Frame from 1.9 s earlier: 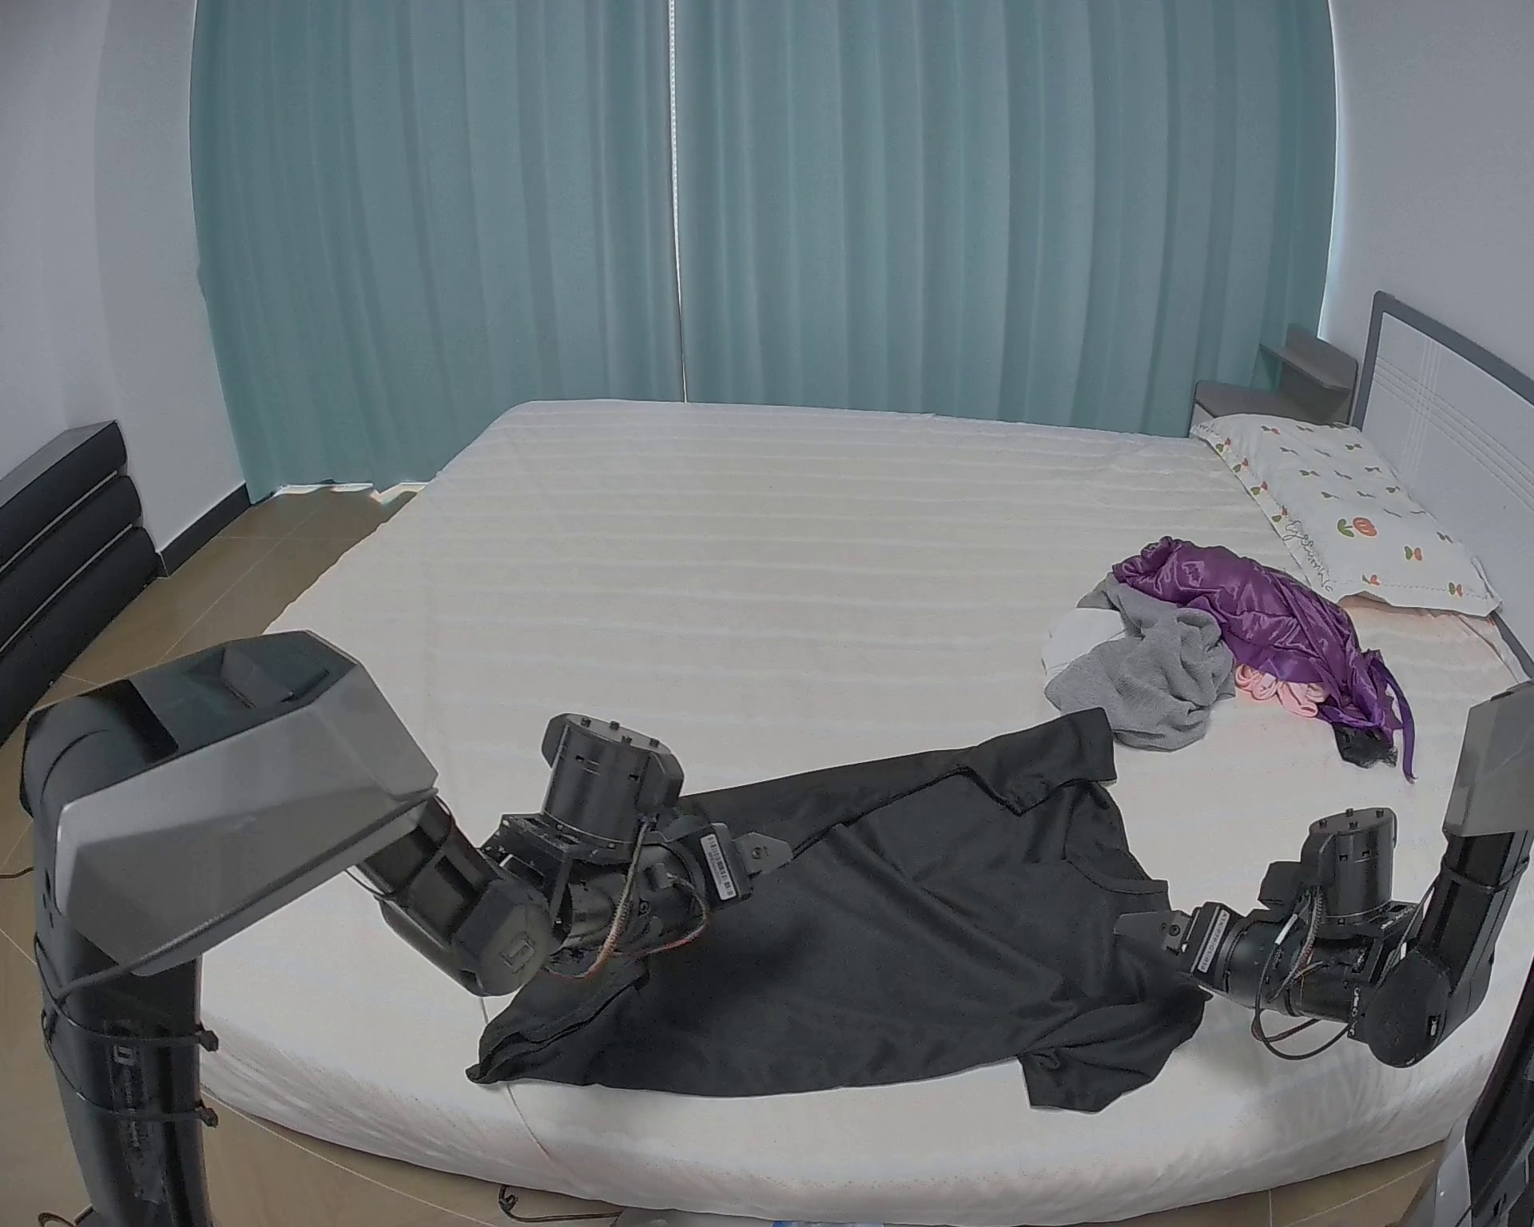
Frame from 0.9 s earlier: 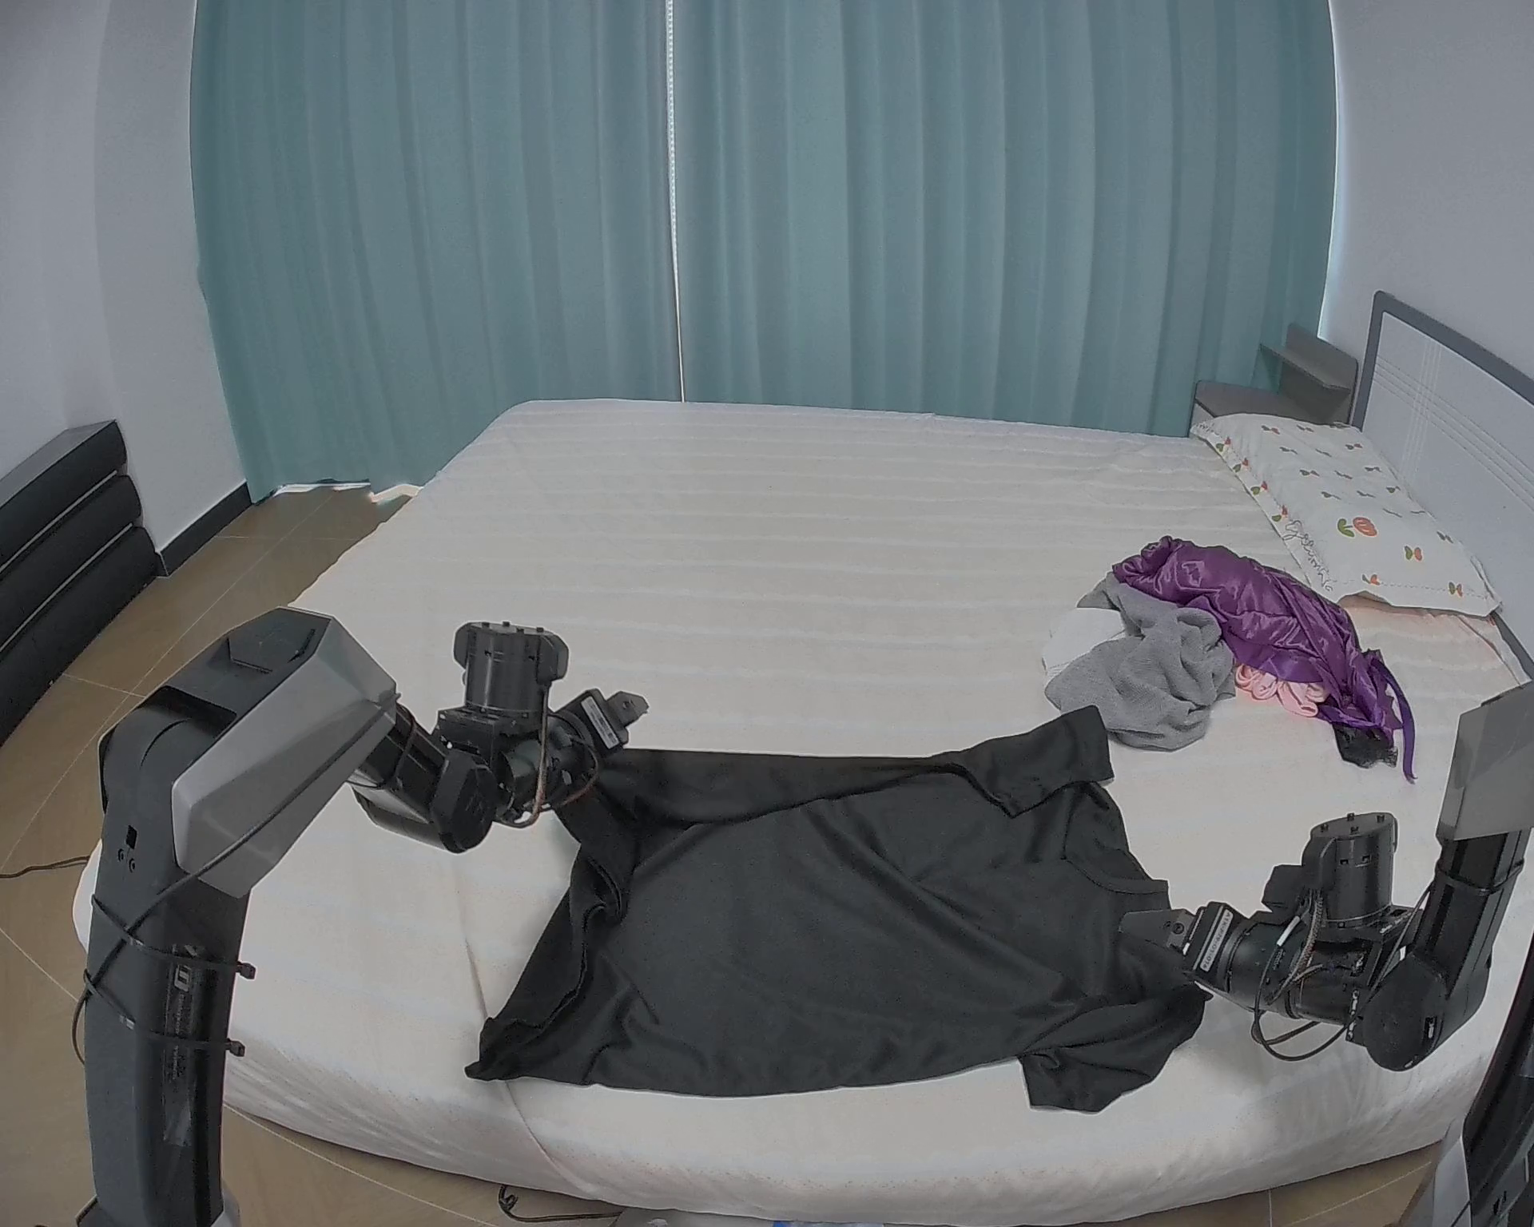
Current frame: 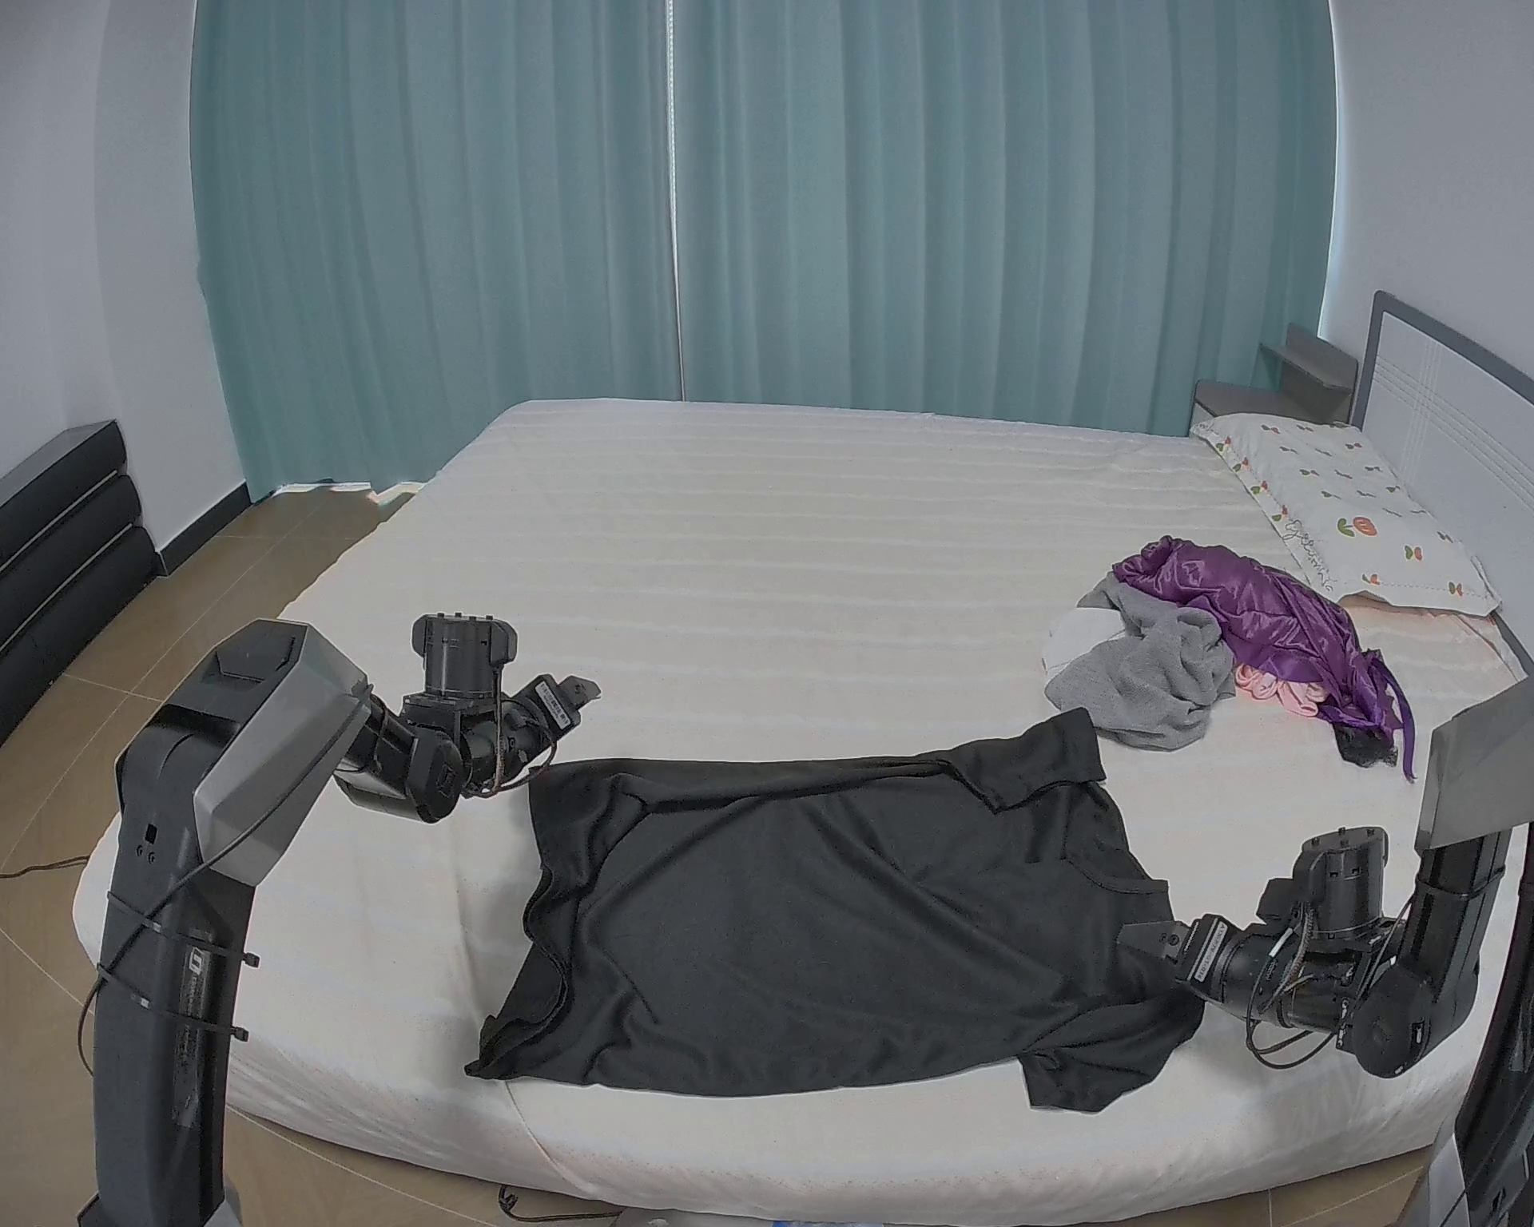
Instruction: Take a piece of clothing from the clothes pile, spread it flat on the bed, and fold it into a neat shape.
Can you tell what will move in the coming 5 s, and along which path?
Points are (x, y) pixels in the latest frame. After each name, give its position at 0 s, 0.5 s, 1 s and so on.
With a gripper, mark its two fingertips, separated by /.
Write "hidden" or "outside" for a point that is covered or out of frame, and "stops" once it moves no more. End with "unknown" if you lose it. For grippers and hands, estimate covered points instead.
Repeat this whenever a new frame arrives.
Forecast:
black t-shirt: (841, 915) (841, 915) (841, 915) (839, 915) (813, 899) stops
robot's left gripper: (521, 743)/(590, 689) (526, 781)/(597, 733) (515, 791)/(589, 748) (544, 758)/(552, 752) (504, 680)/(508, 677) (500, 676)/(504, 673) (470, 719)/(535, 668) (456, 801)/(520, 736) (433, 900)/(491, 823) (423, 909)/(468, 822) (422, 926)/(464, 840)
robot's right gripper: (1126, 935)/(1193, 976) (1123, 943)/(1191, 983) (1122, 946)/(1190, 986) (1122, 946)/(1190, 986) (1123, 931)/(1189, 974) (1129, 918)/(1192, 964) (1133, 900)/(1193, 950) (1142, 887)/(1199, 941) (1080, 835)/(1141, 891) (974, 749)/(1042, 809) (934, 759)/(1002, 817)

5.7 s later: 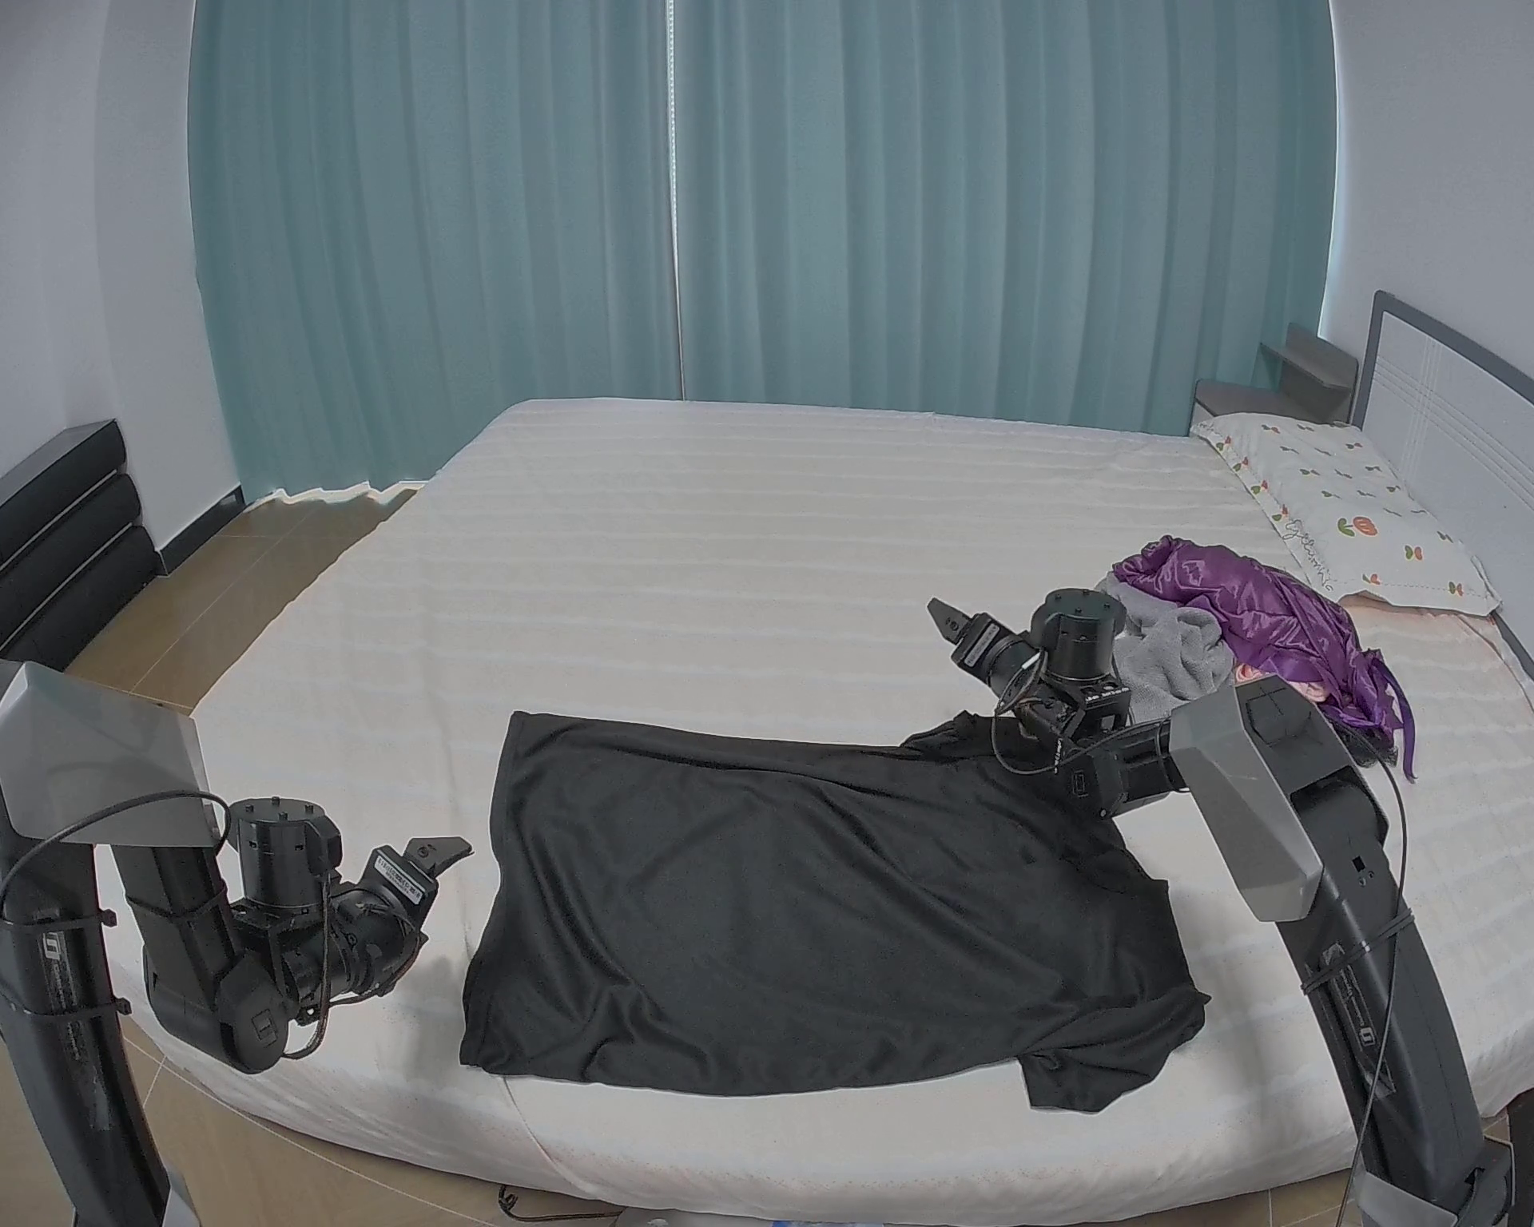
robot's right gripper: (942, 609)/(1005, 653) (980, 627)/(1044, 668) (1011, 669)/(1071, 726) (1005, 703)/(1057, 749) (1034, 699)/(1037, 702) (1020, 619)/(1070, 668) (999, 682)/(1060, 737) (977, 700)/(1040, 757) (959, 681)/(1014, 742) (991, 603)/(1038, 661) (1024, 688)/(1075, 751)

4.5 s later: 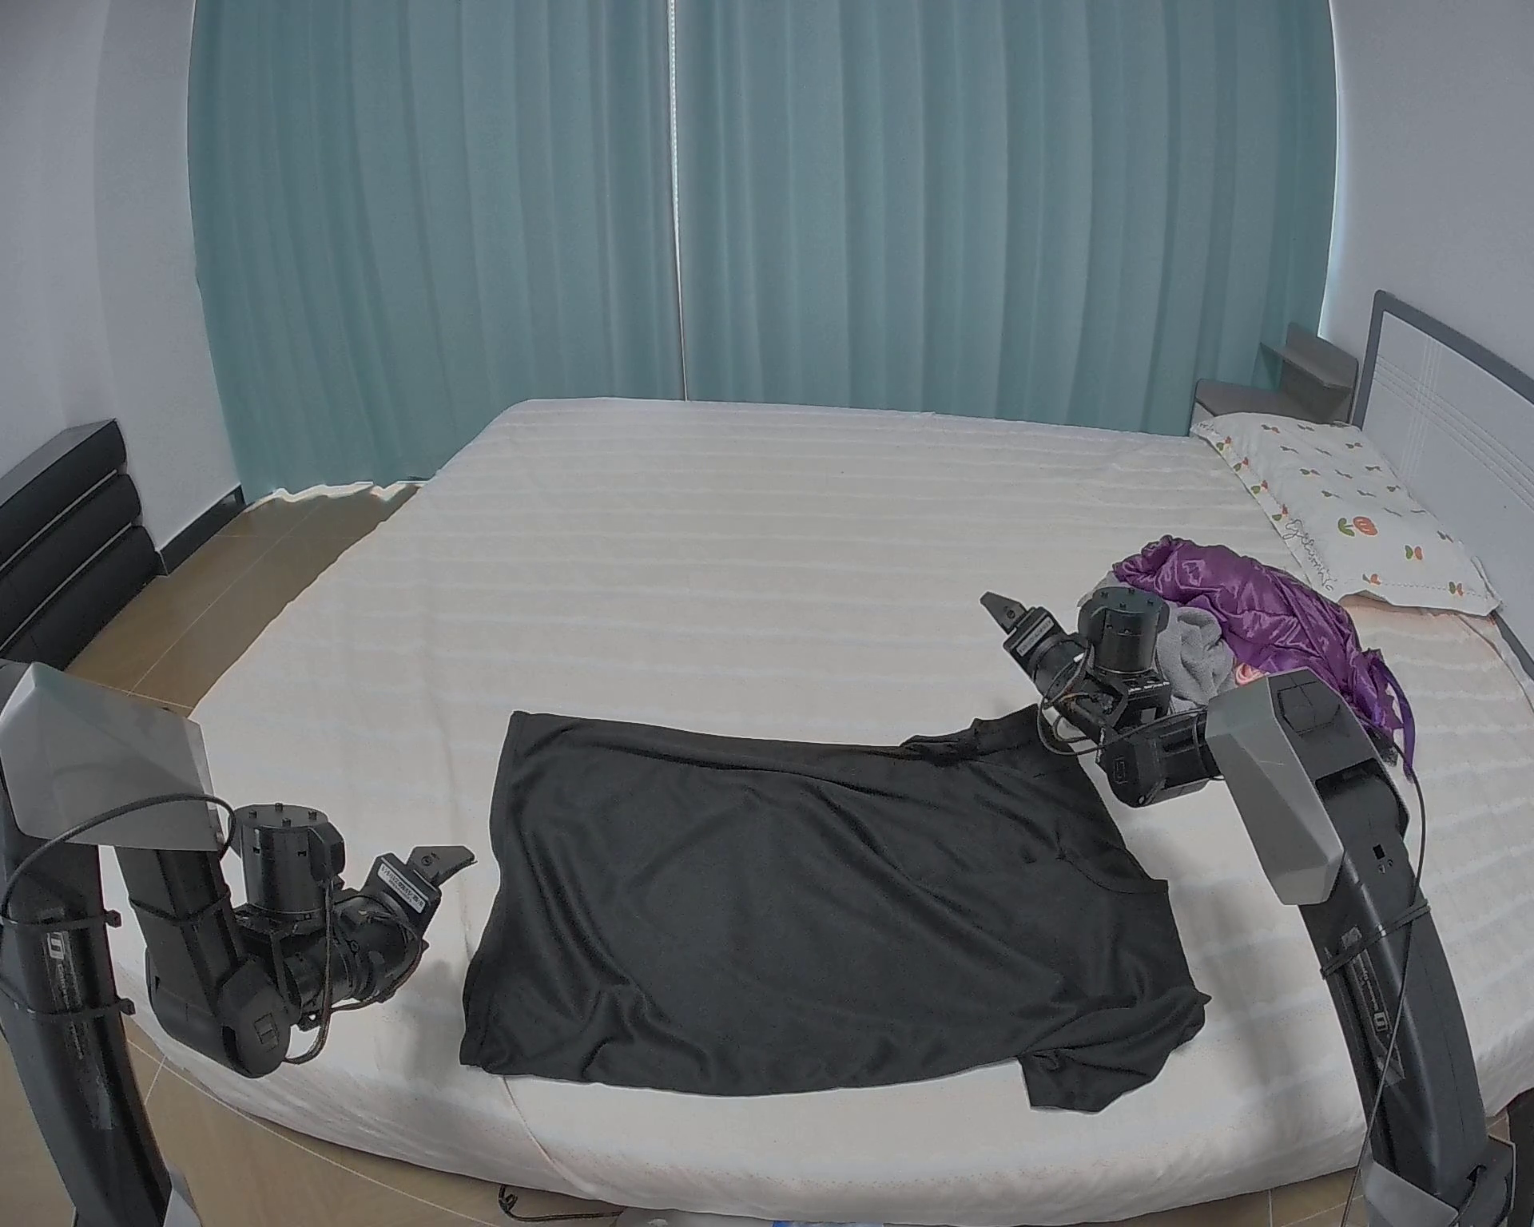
black t-shirt: (813, 908) (813, 908) (813, 897) (815, 862) (815, 860) (814, 858) (812, 861) (810, 863) (808, 863) (807, 852) (806, 849)
robot's left gripper: (423, 938)/(467, 854) (423, 941)/(468, 857) (434, 957)/(483, 875) (447, 977)/(521, 919) (467, 963)/(548, 918) (475, 969)/(553, 929) (475, 986)/(479, 984) (447, 999)/(452, 997) (446, 989)/(451, 987) (451, 958)/(456, 955) (457, 956)/(461, 953)
robot's right gripper: (991, 603)/(1038, 661) (1024, 688)/(1075, 751) (1087, 779)/(1139, 847) (1130, 851)/(1181, 920) (1129, 862)/(1179, 930) (1129, 870)/(1180, 938) (1134, 878)/(1185, 946) (1129, 920)/(1190, 975) (1130, 949)/(1162, 974) (1132, 885)/(1135, 888) (1069, 833)/(1123, 880)

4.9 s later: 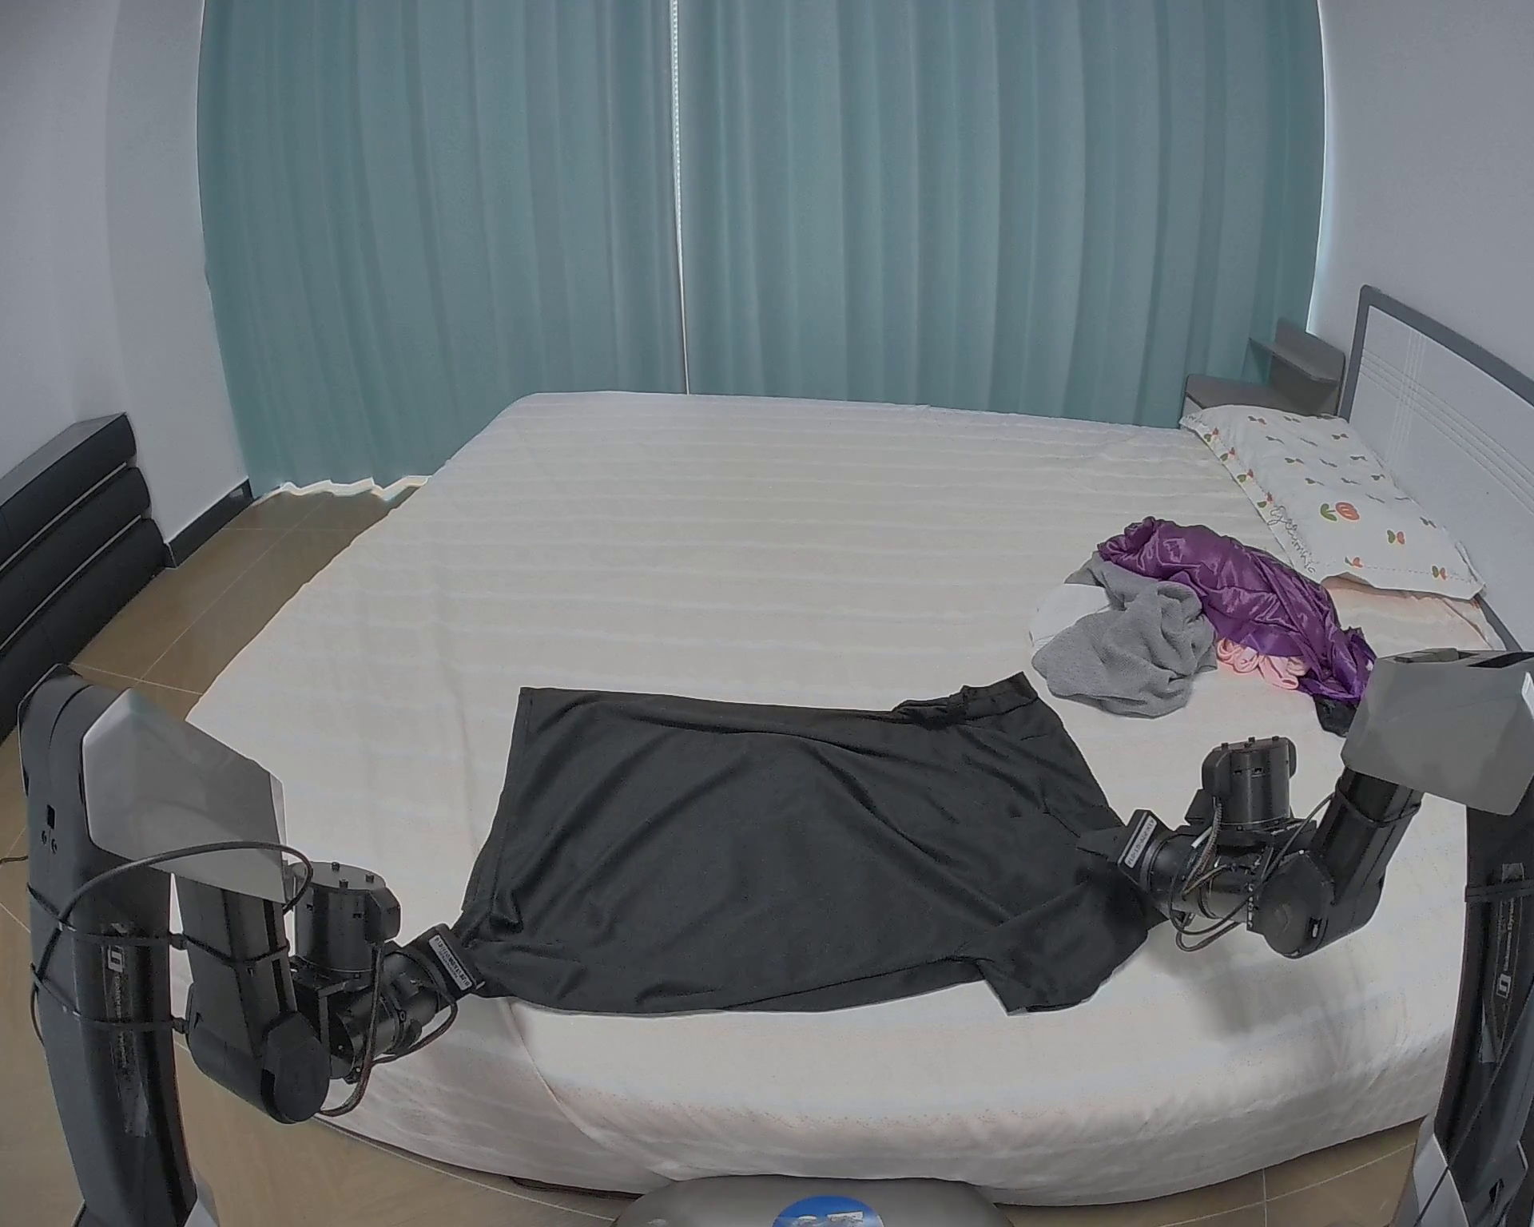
black t-shirt: (805, 848) (806, 849) (807, 850) (809, 854) (814, 870) (813, 883) stops
robot's left gripper: (456, 955)/(460, 952) (458, 959)/(462, 956) (457, 961)/(461, 958) (455, 960)/(459, 957) (441, 956)/(445, 953) (437, 971)/(442, 969) (436, 973)/(441, 971) (434, 975)/(439, 972) (432, 975)/(437, 973) (429, 993)/(434, 992) (406, 1016)/(473, 995)
robot's right gripper: (1085, 847)/(1119, 875) (1085, 855)/(1149, 908) (1056, 934)/(1129, 972) (1113, 972)/(1117, 974) (1170, 1030)/(1175, 1032) (1153, 1069)/(1197, 1081) (1121, 995)/(1198, 1027) (1151, 1029)/(1163, 1033) (1197, 1040)/(1201, 1042) (1198, 1053)/(1202, 1054) (1164, 1036)/(1205, 1047)

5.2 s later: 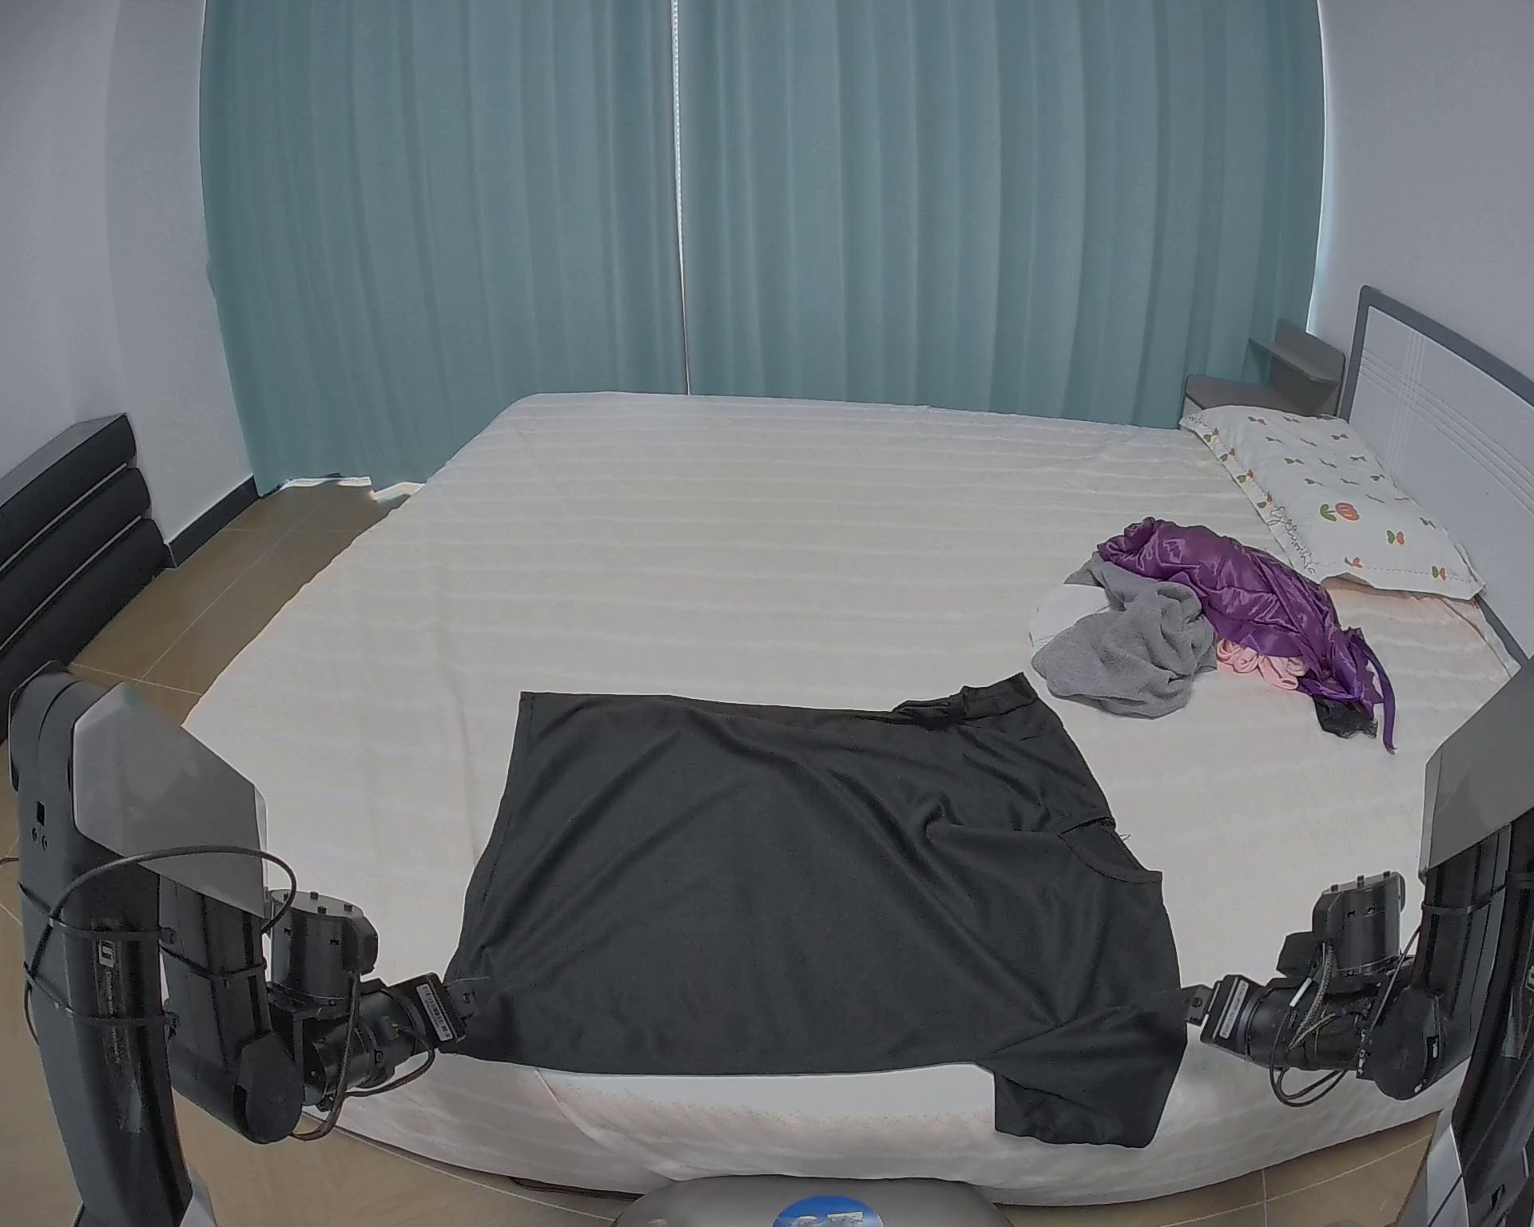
black t-shirt: (813, 896) (813, 896) (841, 892) (848, 930) (846, 944) (820, 944) stops
robot's left gripper: (395, 1012)/(485, 983) (391, 968)/(466, 915) (392, 960)/(466, 906) (415, 963)/(492, 911) (423, 969)/(499, 915) (427, 908)/(500, 849) (480, 759)/(547, 695) (511, 721)/(574, 663) (507, 743)/(568, 688) (515, 740)/(554, 706) (519, 709)/(522, 706)
robot's right gripper: (1151, 1006)/(1221, 1036) (1166, 954)/(1223, 1004) (1163, 954)/(1221, 1005) (1161, 942)/(1218, 993) (1160, 944)/(1217, 994) (1160, 938)/(1213, 994) (1154, 937)/(1205, 996) (1149, 938)/(1199, 999) (1141, 942)/(1192, 1003) (1136, 936)/(1187, 996) (1079, 825)/(1133, 882)

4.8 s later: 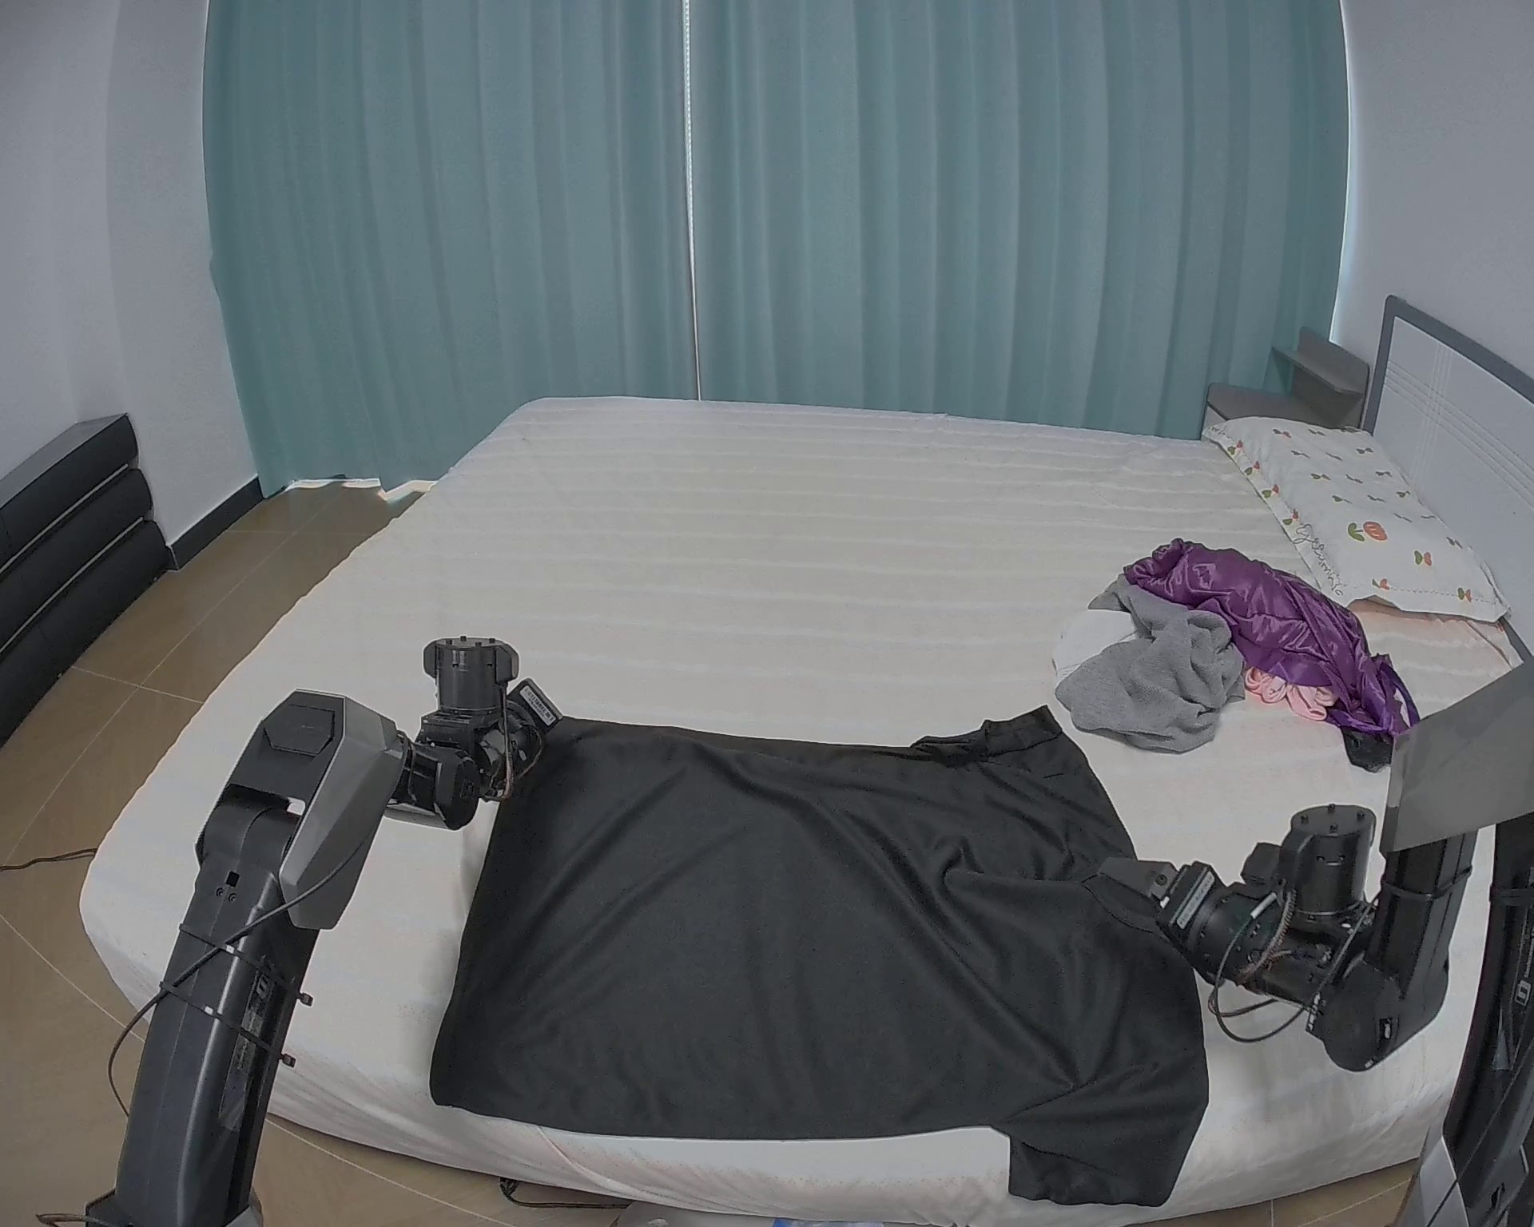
black t-shirt: (820, 944) (815, 937) (810, 935) (810, 935) (814, 921) (815, 900) (815, 877) (815, 877) (828, 904) stops
robot's left gripper: (525, 715)/(529, 712) (504, 698)/(506, 695) (484, 691)/(487, 687) (486, 693)/(489, 690) (490, 684)/(493, 680) (494, 658)/(496, 654) (481, 640)/(484, 636) (483, 628)/(486, 625) (496, 661)/(501, 655) (470, 700)/(523, 642) (504, 703)/(557, 645)
robot's right gripper: (1108, 871)/(1160, 930) (1042, 761)/(1101, 818) (1013, 695)/(1078, 739) (1030, 732)/(1059, 751) (1080, 715)/(1083, 717) (1123, 647)/(1126, 649) (1138, 610)/(1142, 613) (1132, 631)/(1135, 634) (1119, 668)/(1122, 670) (1087, 660)/(1147, 705) (1110, 688)/(1167, 740)

